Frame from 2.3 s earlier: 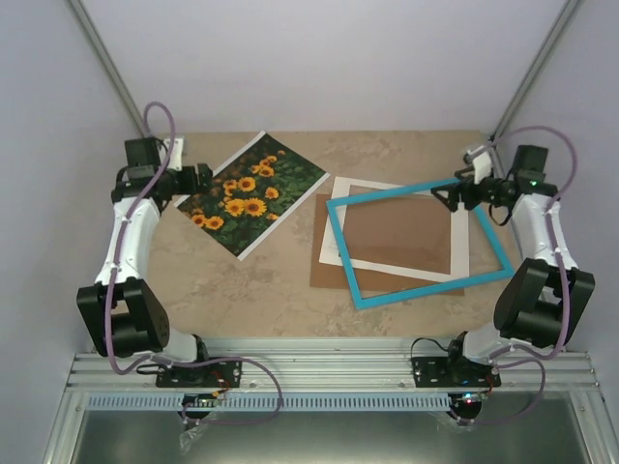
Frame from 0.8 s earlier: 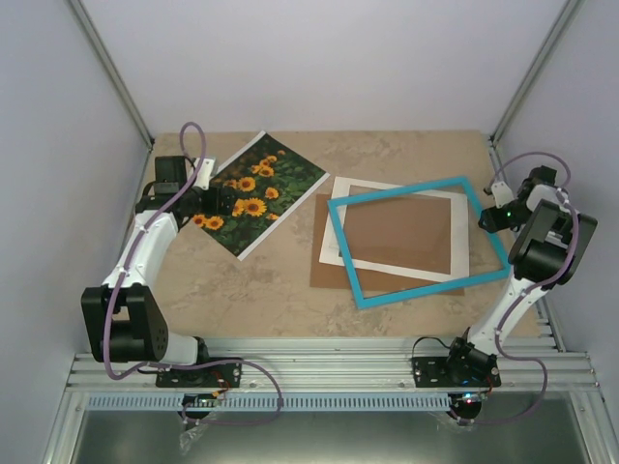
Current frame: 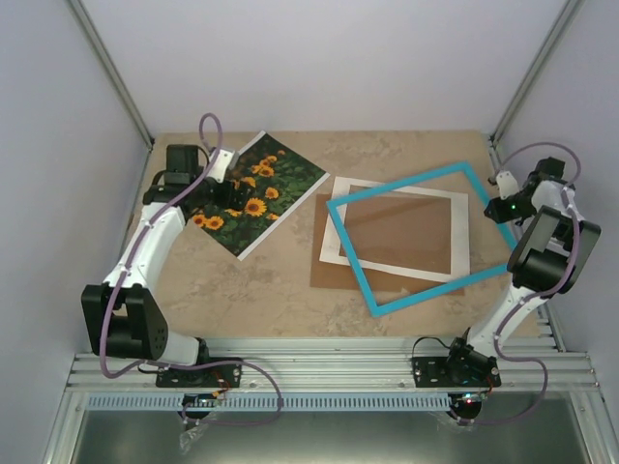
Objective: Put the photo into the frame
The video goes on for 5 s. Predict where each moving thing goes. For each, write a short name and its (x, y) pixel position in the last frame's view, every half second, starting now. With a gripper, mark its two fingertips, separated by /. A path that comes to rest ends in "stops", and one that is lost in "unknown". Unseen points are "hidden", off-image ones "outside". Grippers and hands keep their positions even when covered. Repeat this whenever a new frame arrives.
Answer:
blue wooden picture frame: (423, 236) (396, 210) (380, 195) (376, 194) (373, 193) (374, 168) (350, 123) (279, 123) (243, 183) (255, 202) (266, 212)
robot's left gripper: (224, 178)/(255, 190) (295, 178)/(317, 213) (357, 234)/(347, 274) (365, 241)/(352, 261) (362, 242)/(357, 247) (356, 204)/(354, 211) (327, 140)/(334, 149) (241, 119)/(250, 122) (188, 182)/(192, 177) (199, 201)/(203, 198) (209, 220)/(213, 217)
robot's right gripper: (486, 213)/(492, 211) (456, 197)/(461, 196) (445, 198)/(450, 199) (440, 202)/(445, 203) (439, 206)/(444, 207) (456, 166)/(476, 168) (492, 148)/(516, 146) (462, 156)/(482, 150) (441, 164)/(459, 155) (438, 171)/(455, 163) (437, 174)/(454, 166)

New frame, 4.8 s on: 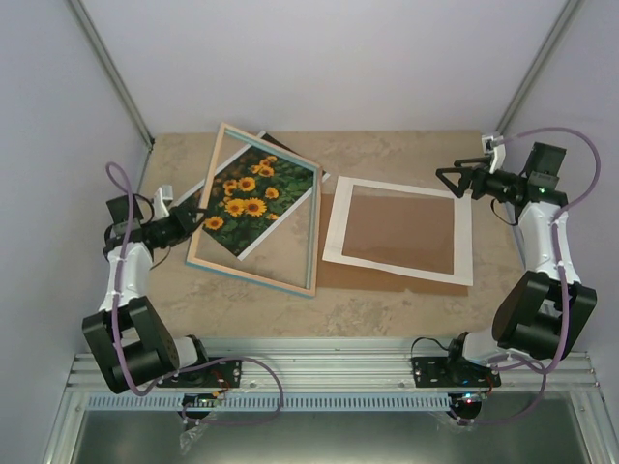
blue wooden picture frame: (261, 212) (272, 213) (271, 229) stops
clear plastic sheet: (399, 232) (411, 230) (413, 230) (413, 230) (413, 230) (413, 230) (417, 229) (419, 227) (420, 225) (423, 214) (429, 191)
white mat border: (401, 229) (413, 228) (414, 228) (414, 228) (414, 228) (414, 228) (417, 227) (419, 226) (420, 225) stops
brown backing board: (393, 244) (404, 243) (405, 243) (405, 243) (405, 243) (405, 243) (408, 242) stops
robot's left gripper: (205, 216)/(208, 212) (216, 221)/(220, 218) (200, 240)/(219, 227) (218, 228)/(246, 226) (306, 211)/(327, 226) (343, 223)/(362, 234) (348, 225)/(366, 235) (351, 224)/(368, 235) (350, 223)/(368, 233) (352, 222)/(369, 232) (349, 211)/(372, 227)
robot's right gripper: (438, 172)/(455, 164) (436, 175)/(454, 168) (436, 176)/(455, 169) (450, 191)/(473, 189) (478, 219)/(500, 225) (477, 231)/(496, 240) (479, 227)/(500, 238) (483, 229)/(497, 237) (493, 220)/(497, 222) (487, 214)/(491, 218) (503, 193)/(503, 193)

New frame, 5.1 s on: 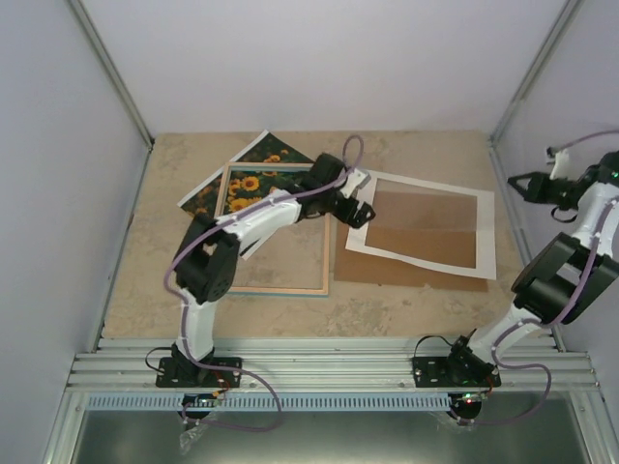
clear plastic sheet: (430, 187) (414, 144) (376, 163) (358, 180) (343, 196) (326, 206) (310, 214) (292, 221) (282, 223) (279, 225) (277, 226)
robot's left gripper: (350, 199)/(374, 216) (309, 136)/(338, 167) (270, 154)/(298, 197) (301, 177)/(311, 197) (304, 197)/(305, 197) (296, 194)/(296, 194) (270, 204)/(271, 204) (252, 204)/(252, 204) (247, 202)/(247, 202) (244, 205)/(245, 205) (243, 207)/(243, 207)
robot's right gripper: (510, 180)/(510, 180) (505, 146)/(506, 145) (460, 160)/(460, 159) (423, 175)/(423, 174) (415, 177)/(425, 146) (439, 165)/(464, 141) (408, 185)/(422, 171) (371, 207)/(381, 194) (347, 218)/(355, 207) stops

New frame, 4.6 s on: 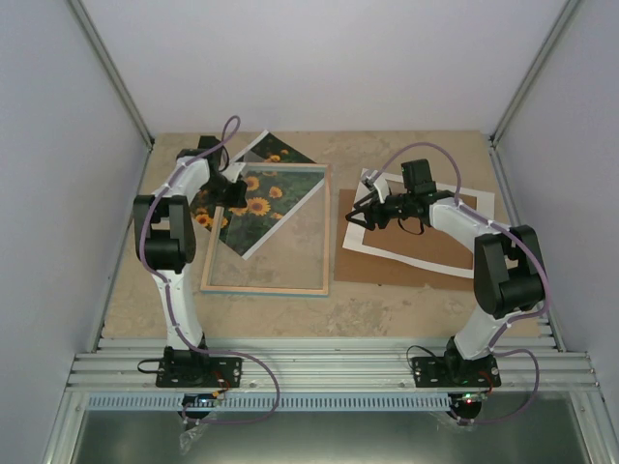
robot's right gripper: (347, 217)/(355, 207) (347, 217)/(355, 207) (347, 217)/(355, 207) (347, 217)/(354, 207) (345, 212)/(352, 203) (339, 213)/(346, 204) (330, 213)/(337, 202) (329, 215)/(336, 204) stops

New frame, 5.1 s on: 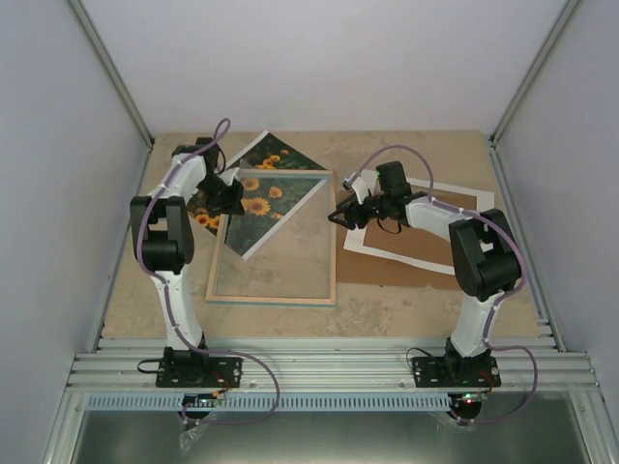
clear plastic sheet: (279, 232) (278, 232) (277, 233) (277, 233) (278, 233) (281, 213) (318, 193) (312, 208) (297, 223) stops
robot's left gripper: (242, 214)/(242, 214) (241, 212)/(241, 212) (237, 214)/(237, 214) (237, 214)/(238, 214) (238, 213)/(238, 213) (242, 189)/(242, 189) (278, 145)/(278, 145) (279, 188)/(279, 188) (254, 216)/(254, 216) (255, 208)/(255, 208) (255, 210)/(255, 210)
robot's right gripper: (329, 218)/(337, 208) (329, 218)/(337, 208) (329, 218)/(337, 208) (329, 218)/(337, 209) (330, 224)/(338, 215) (339, 210)/(349, 201) (398, 171)/(413, 163) (411, 179)/(426, 173) (370, 196)/(382, 186) (363, 199)/(374, 190) (362, 199)/(374, 190)

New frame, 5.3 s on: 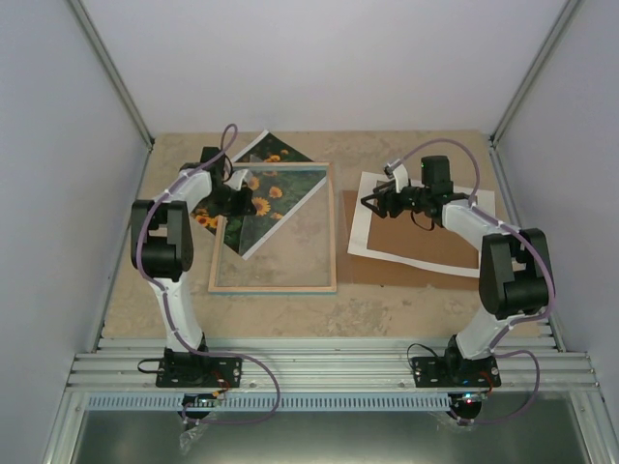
clear plastic sheet: (294, 224) (294, 223) (294, 222) (294, 221) (292, 220) (289, 219) (288, 218) (286, 218) stops
robot's left gripper: (255, 212)/(255, 212) (254, 208)/(255, 208) (253, 210)/(253, 210) (253, 206)/(254, 206) (253, 205)/(253, 205) (252, 204)/(252, 204) (250, 205)/(250, 205) (252, 203)/(252, 203) (252, 204)/(252, 204) (252, 197)/(252, 197) (246, 200)/(247, 200)
robot's right gripper: (362, 201)/(374, 191) (362, 202)/(374, 193) (362, 202)/(374, 193) (362, 202)/(374, 193) (362, 202)/(374, 193) (362, 202)/(374, 193) (362, 202)/(374, 193) (358, 189)/(370, 179) (327, 179)/(337, 167) (329, 206)/(339, 195) (325, 215)/(332, 203)

